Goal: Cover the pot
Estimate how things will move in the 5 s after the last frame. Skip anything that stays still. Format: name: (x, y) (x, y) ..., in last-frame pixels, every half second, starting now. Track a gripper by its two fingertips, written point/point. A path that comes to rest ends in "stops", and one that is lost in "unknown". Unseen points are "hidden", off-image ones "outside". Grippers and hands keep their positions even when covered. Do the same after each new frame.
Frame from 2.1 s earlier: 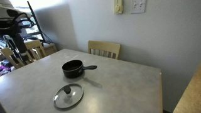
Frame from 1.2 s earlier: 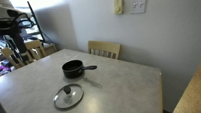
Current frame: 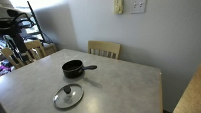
gripper: (27, 60)/(20, 57) (41, 60)/(32, 58) (53, 64)/(42, 62) (53, 63)/(42, 62) (55, 65)/(42, 63) (56, 65)/(42, 64) (57, 66)/(40, 67) (60, 66)/(41, 69) (61, 67)/(42, 71) (67, 71)/(49, 77) (69, 75)/(52, 81)

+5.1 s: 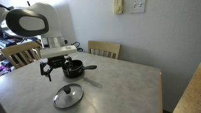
glass lid with black knob: (68, 95) (68, 95) (68, 95) (68, 95) (68, 95) (68, 96) (68, 94) (68, 91) (68, 89) (67, 81) (69, 72)
gripper: (69, 75)/(52, 81) (70, 77)/(54, 83) (74, 80)/(59, 87) (73, 83)/(59, 90) (72, 88)/(57, 95) (71, 91)/(60, 98) (70, 92)/(64, 96) (70, 92)/(64, 95) (70, 85)/(64, 88) (69, 77)/(63, 79) (71, 69)/(65, 71)

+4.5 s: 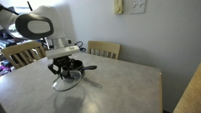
glass lid with black knob: (67, 80) (69, 72) (70, 67) (68, 62) (68, 62) (69, 62) (69, 62) (68, 62) (68, 62) (68, 62) (72, 64)
gripper: (69, 76)/(63, 79) (71, 69)/(65, 70) (72, 64)/(67, 65) (70, 59)/(65, 60) (71, 58)/(66, 59) (71, 59)/(66, 60) (71, 59)/(66, 60) (70, 59)/(65, 61) (70, 59)/(65, 61) (64, 59)/(59, 59) (76, 62)/(71, 62)

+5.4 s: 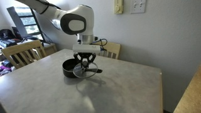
glass lid with black knob: (85, 70) (82, 67) (78, 64) (76, 63) (74, 64) (72, 65) (70, 67) (68, 67) (67, 66) (66, 65) (66, 64)
black saucepan: (76, 68) (75, 69) (75, 70) (73, 70) stops
gripper: (88, 68)/(82, 68) (84, 65)/(79, 66) (80, 61)/(75, 62) (79, 61)/(74, 62) (76, 62)/(72, 62) (75, 62)/(70, 62) (73, 64)/(68, 64) (69, 64)/(64, 65) (67, 62)/(62, 63) stops

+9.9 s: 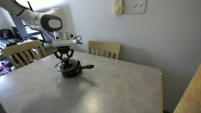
glass lid with black knob: (66, 65) (66, 65) (66, 65) (66, 65) (66, 63) (68, 63) (69, 63) (69, 61) (70, 60) stops
gripper: (68, 62)/(63, 63) (68, 62)/(63, 63) (68, 62)/(63, 63) (68, 62)/(63, 63) (68, 61)/(63, 62) (69, 60)/(64, 61) (71, 61)/(66, 62) (71, 60)/(67, 61) (72, 57)/(67, 58) (73, 57)/(68, 58) (73, 58)/(69, 58)

